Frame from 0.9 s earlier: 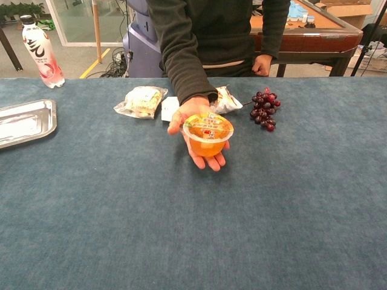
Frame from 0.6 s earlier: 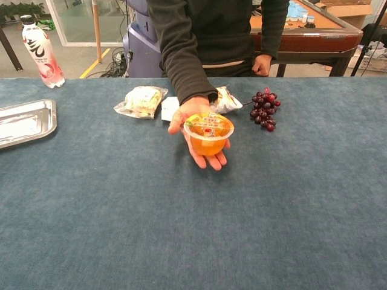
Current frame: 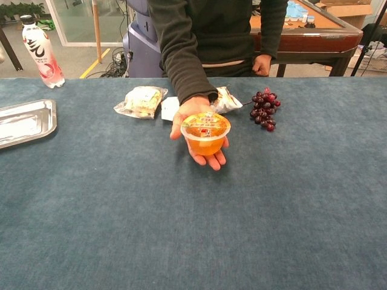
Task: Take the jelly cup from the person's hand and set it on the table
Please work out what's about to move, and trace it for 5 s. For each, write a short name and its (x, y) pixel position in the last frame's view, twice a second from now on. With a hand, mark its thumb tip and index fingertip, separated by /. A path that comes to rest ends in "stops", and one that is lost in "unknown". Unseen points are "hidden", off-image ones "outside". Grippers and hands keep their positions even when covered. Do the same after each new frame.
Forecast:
orange jelly cup: (206, 133) (203, 134) (203, 134) (206, 134) (209, 133) (203, 136) (166, 111) (124, 119) (103, 138) stops
white five-fingered robot hand: outside (80, 129)/(134, 59) (154, 140)/(209, 84) (179, 149)/(232, 103) (191, 155)/(241, 115) (194, 155)/(230, 127) (159, 128)/(193, 101) (119, 136)/(149, 109) (97, 152)/(127, 124) (60, 131)/(91, 83) outside
human hand on the left: (173, 138)/(203, 164) (170, 141)/(201, 166) (169, 142)/(200, 168) (169, 143)/(201, 168) (171, 143)/(203, 167) (170, 144)/(196, 169) (173, 145)/(199, 157) (175, 145)/(202, 153) (177, 146)/(204, 152) stops

